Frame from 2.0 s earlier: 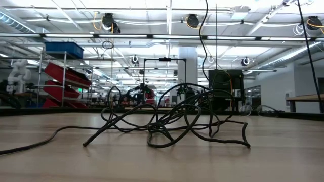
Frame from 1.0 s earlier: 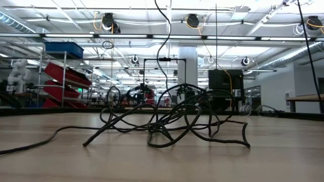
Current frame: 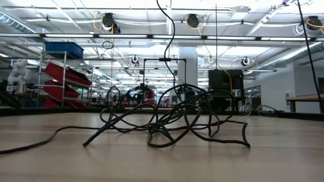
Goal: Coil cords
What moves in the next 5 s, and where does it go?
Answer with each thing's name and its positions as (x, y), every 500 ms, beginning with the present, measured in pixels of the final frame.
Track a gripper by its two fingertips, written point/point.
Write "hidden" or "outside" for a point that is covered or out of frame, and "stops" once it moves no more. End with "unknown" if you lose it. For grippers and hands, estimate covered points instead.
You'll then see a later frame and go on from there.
right gripper: outside outside outside outside outside outside outside (204, 9)/(206, 12) (189, 25)/(192, 31) (172, 43)/(174, 48) (158, 55)/(159, 59)

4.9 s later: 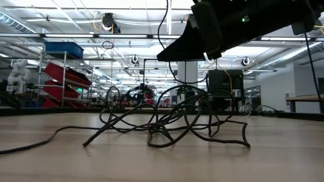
right gripper: (157, 56)/(159, 60) (160, 51)/(161, 55) (164, 47)/(165, 51) (173, 36)/(174, 40) (190, 13)/(192, 16) outside outside outside outside outside outside

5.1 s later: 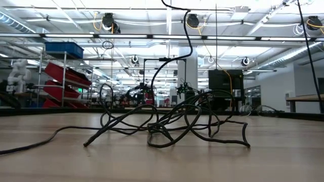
black cord: (160, 112) (162, 112) (164, 111) (165, 110) (165, 109) (166, 108) (164, 109) (161, 112) stops

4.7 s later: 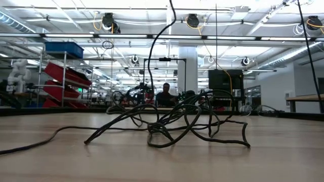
black cord: (160, 113) (160, 113) (161, 114) (160, 115) (157, 115) (154, 113) (153, 112) (154, 112) (156, 112) (162, 111) (167, 110)
right gripper: outside outside outside outside outside (86, 11)/(100, 28) (91, 7)/(98, 16) outside outside outside outside

